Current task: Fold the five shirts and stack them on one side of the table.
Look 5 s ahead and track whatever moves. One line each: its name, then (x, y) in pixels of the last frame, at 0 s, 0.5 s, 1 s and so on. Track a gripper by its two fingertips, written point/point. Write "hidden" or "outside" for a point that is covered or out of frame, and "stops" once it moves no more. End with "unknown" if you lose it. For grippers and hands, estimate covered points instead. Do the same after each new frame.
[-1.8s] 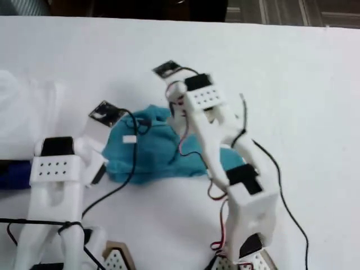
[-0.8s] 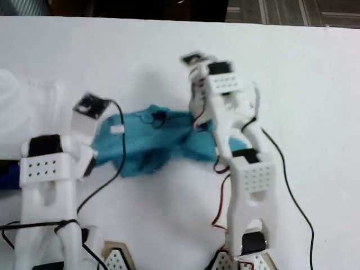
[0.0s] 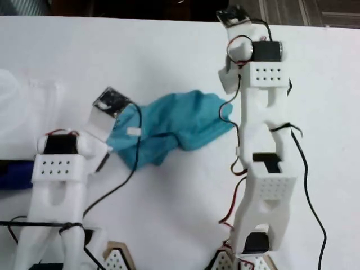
teal printed T-shirt: (166, 125) (166, 125) (166, 125) (169, 122) (176, 121) (201, 123) (218, 119) (220, 117) (231, 110) (201, 110) (194, 121)
left gripper: (113, 147)/(110, 144) (113, 148)/(110, 146) (113, 148)/(110, 146) (114, 135)/(111, 132) (115, 120)/(112, 117) (111, 102)/(107, 99) (100, 92)/(95, 89) (92, 93)/(87, 89) (96, 89)/(91, 86) (54, 75)/(48, 72) (47, 87)/(40, 84)
right gripper: (247, 83)/(231, 86) (238, 119)/(222, 121) (226, 123)/(220, 124) (250, 105)/(245, 106) (274, 85)/(270, 86) (311, 59)/(305, 60) (347, 37)/(341, 38) (359, 27)/(353, 27) (359, 17)/(359, 17) (359, 15)/(357, 15) (358, 42)/(354, 42)

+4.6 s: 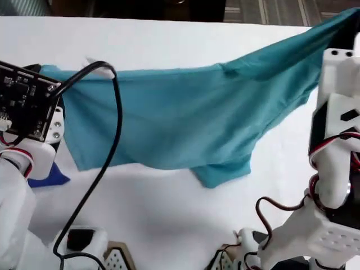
teal printed T-shirt: (195, 110) (193, 125) (186, 143) (187, 141) (188, 138) (186, 131) (183, 124) (183, 134) (184, 142) (186, 150) (188, 154)
left gripper: (45, 72)/(39, 69) (46, 92)/(40, 88) (44, 113)/(37, 109) (50, 105)/(44, 101) (56, 97)/(51, 94) (71, 81)/(67, 78) (93, 68)/(89, 65) (100, 85)/(96, 83) (101, 111)/(97, 109) (101, 137)/(97, 135) (104, 162)/(100, 160)
right gripper: (359, 14)/(357, 15) (359, 48)/(355, 48) (359, 77)/(359, 76) (350, 62)/(347, 62) (339, 46)/(335, 47) (322, 35)/(316, 36) (294, 39)/(289, 40) (272, 62)/(268, 62) (269, 91)/(265, 90) (267, 119)/(262, 118) (267, 173)/(263, 172)

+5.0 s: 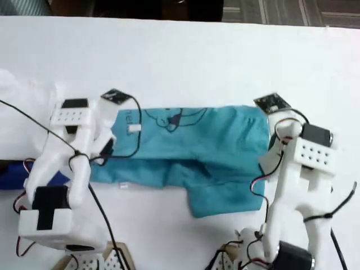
teal printed T-shirt: (188, 154) (188, 156) (187, 156) (187, 156) (186, 156) (184, 152) (183, 147) stops
left gripper: (104, 162)/(100, 160) (102, 168)/(98, 167) (102, 181)/(98, 179) (116, 175)/(97, 174) (111, 133)/(98, 132) (112, 122)/(108, 121) (107, 110)/(102, 109) (107, 125)/(95, 123) (107, 152)/(90, 150) (104, 162)/(92, 161) (97, 159)/(90, 158)
right gripper: (267, 173)/(263, 172) (269, 179)/(264, 178) (263, 190)/(259, 189) (275, 184)/(262, 179) (259, 138)/(244, 140) (243, 133)/(233, 136) (244, 127)/(239, 128) (258, 119)/(252, 120) (263, 127)/(257, 129) (262, 145)/(256, 146) (261, 152)/(255, 154)

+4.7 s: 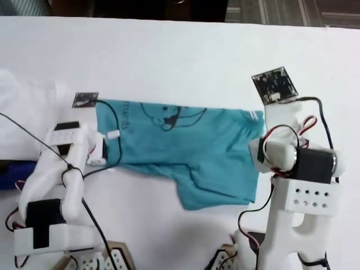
left gripper: (102, 162)/(94, 161) (94, 157)/(88, 157) (87, 154)/(83, 154) (98, 152)/(81, 152) (105, 132)/(95, 131) (114, 128)/(109, 128) stops
right gripper: (262, 151)/(256, 153) (261, 153)/(255, 155) (260, 154)/(254, 156) (260, 155)/(254, 157) (258, 143)/(252, 144) (234, 120)/(228, 121) (241, 128)/(236, 129) (254, 129)/(249, 129) (229, 161)/(223, 163) (204, 187)/(197, 191) (202, 185)/(196, 189)

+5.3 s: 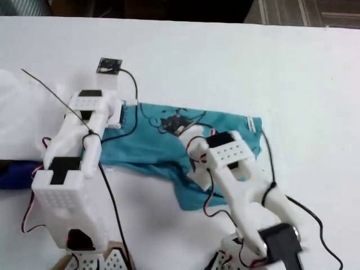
teal printed T-shirt: (181, 149) (181, 150) (179, 151) (179, 151) (179, 151) (179, 150) (176, 146) (172, 138) stops
right gripper: (202, 183)/(197, 186) (208, 187)/(202, 190) (207, 200)/(199, 205) (215, 206)/(203, 214) (212, 205)/(204, 210) (208, 191)/(204, 193) (214, 163)/(209, 166) (222, 130)/(217, 132) (217, 131)/(211, 134) (213, 132)/(205, 136) (213, 127)/(205, 130)

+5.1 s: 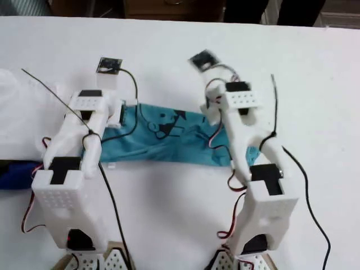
right gripper: (217, 120)/(210, 123) (226, 136)/(220, 138) (222, 128)/(217, 130) (222, 134)/(217, 136) (226, 147)/(221, 149) (237, 170)/(232, 172) (206, 157)/(201, 159) (186, 153)/(181, 156) (182, 150)/(177, 153) (175, 137)/(170, 140) (167, 159)/(162, 161)

